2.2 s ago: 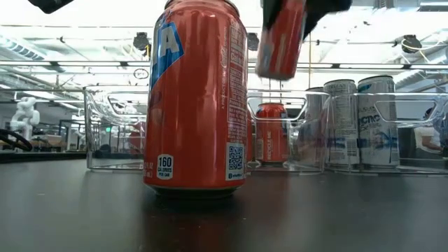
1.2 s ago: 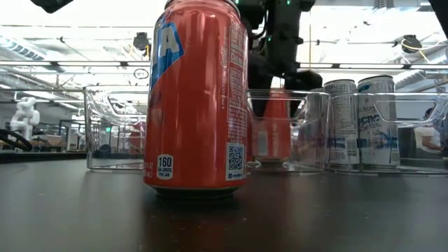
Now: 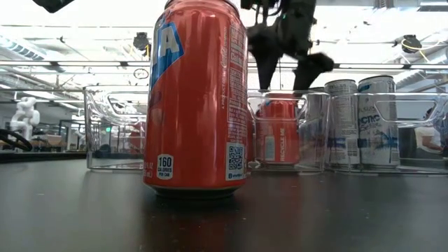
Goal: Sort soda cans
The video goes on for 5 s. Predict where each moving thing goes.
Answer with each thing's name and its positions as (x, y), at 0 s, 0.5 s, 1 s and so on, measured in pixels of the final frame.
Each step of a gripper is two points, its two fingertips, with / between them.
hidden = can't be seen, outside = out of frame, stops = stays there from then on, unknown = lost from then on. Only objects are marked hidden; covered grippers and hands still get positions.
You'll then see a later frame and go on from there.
red soda can: (197, 97) (197, 97) (197, 97) (197, 97) (197, 97) (199, 94) (195, 39) (204, 26) (223, 63) (236, 103) (241, 123)
robot's left gripper: (57, 3)/outside outside outside stops
robot's right gripper: (264, 95)/(293, 104) outside/(264, 22) outside outside/(236, 35) (160, 3)/(231, 62) (167, 67)/(235, 103) (181, 35)/(230, 70) outside (234, 57)/(250, 62) (230, 99)/(243, 102) (227, 119)/(241, 122)

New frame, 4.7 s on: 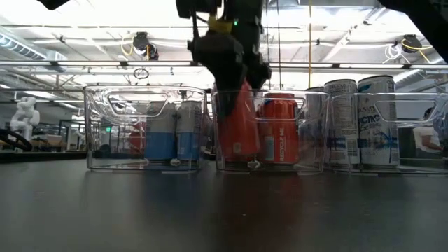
red soda can: (237, 120) (244, 125) (245, 130) stops
robot's left gripper: outside outside outside outside outside outside outside (84, 4)/outside (89, 5)/outside (92, 6)/outside (96, 3)/outside
robot's right gripper: (227, 111)/(241, 113) (234, 117)/(250, 121) (227, 114)/(247, 120) (230, 92)/(250, 99) (226, 6)/(261, 27) outside outside (347, 9)/(347, 9) (374, 21)/(374, 21) (369, 39)/(369, 39) (355, 51)/(355, 51)

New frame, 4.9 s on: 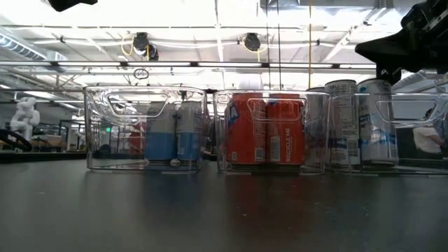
robot's left gripper: (95, 1)/outside (84, 39)/(76, 7) (64, 30)/(67, 2) (35, 33)/(37, 6) outside outside outside outside outside outside outside

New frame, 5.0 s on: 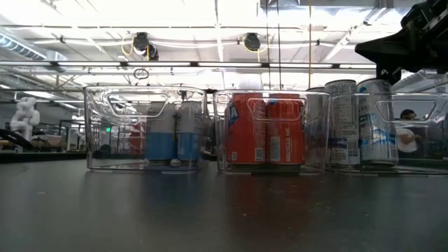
blue and white Spindrift can: hidden hidden hidden hidden hidden (98, 4) (139, 46) (170, 100) (178, 127) (186, 130) (185, 130)
robot's left gripper: outside outside outside outside outside (58, 6)/outside (151, 44)/(137, 25) (174, 96)/(161, 89) (182, 122)/(171, 119) (192, 121)/(184, 120) (194, 120)/(188, 119)

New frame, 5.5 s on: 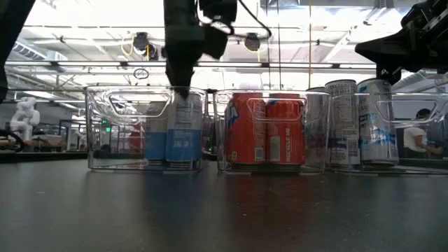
robot's left gripper: (181, 104)/(184, 99) (141, 51)/(144, 32) (24, 35)/outside outside outside outside outside outside outside outside outside

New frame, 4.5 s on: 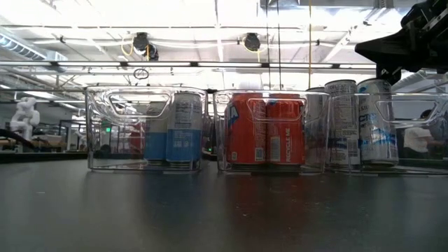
blue and white Spindrift can: hidden hidden (59, 11) (85, 48) (111, 85) (137, 122) (141, 124) (145, 126) (148, 127) stops
robot's left gripper: outside outside (53, 15)/outside (120, 55)/(113, 30) (131, 92)/(123, 81) (137, 116)/(129, 112) (152, 115)/(145, 111) (146, 119)/(138, 116) (148, 119)/(140, 116) stops

